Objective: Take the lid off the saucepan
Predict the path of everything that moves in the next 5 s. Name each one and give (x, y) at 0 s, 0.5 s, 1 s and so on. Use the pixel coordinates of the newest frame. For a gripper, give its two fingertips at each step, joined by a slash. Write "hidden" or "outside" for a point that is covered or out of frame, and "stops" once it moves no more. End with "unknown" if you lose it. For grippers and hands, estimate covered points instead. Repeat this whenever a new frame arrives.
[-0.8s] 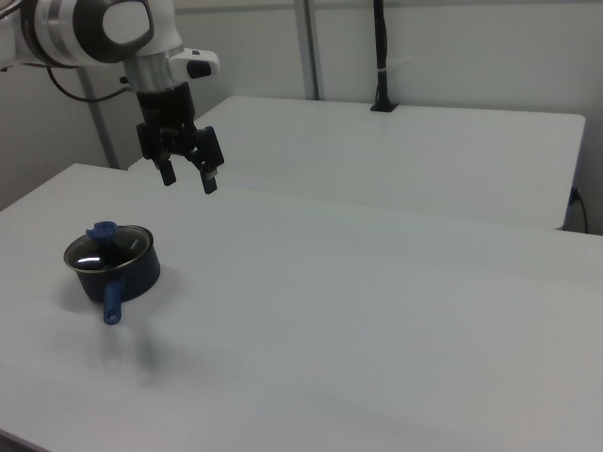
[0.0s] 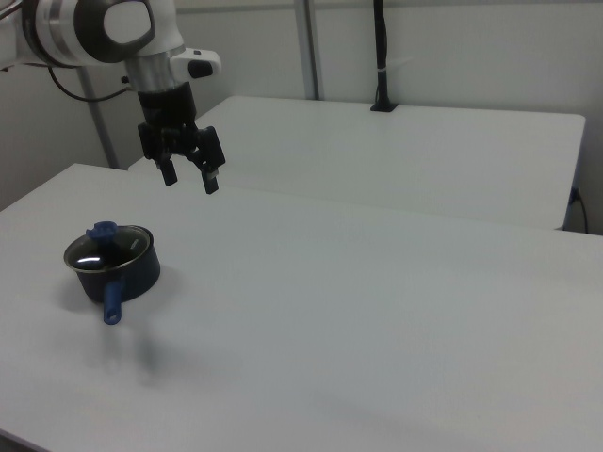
glass lid with blue knob: (108, 248) (108, 248) (108, 248) (108, 248) (108, 248) (108, 248) (107, 241) (125, 232) (163, 233) (194, 265) (224, 297)
gripper: (213, 193)/(176, 185) (205, 190)/(167, 183) (167, 191)/(127, 188) (124, 202)/(83, 200) (112, 225)/(75, 222) (116, 234)/(86, 230) (113, 235)/(91, 232) (114, 214)/(91, 211) (192, 217)/(168, 214) (231, 266)/(207, 265) (238, 288)/(213, 287)

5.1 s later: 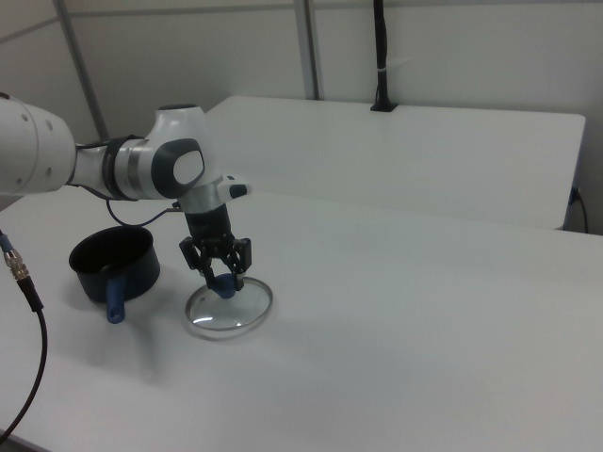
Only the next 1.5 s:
gripper: (240, 289)/(215, 288) (250, 287)/(215, 285) (228, 226)/(191, 222) (198, 192)/(160, 185)

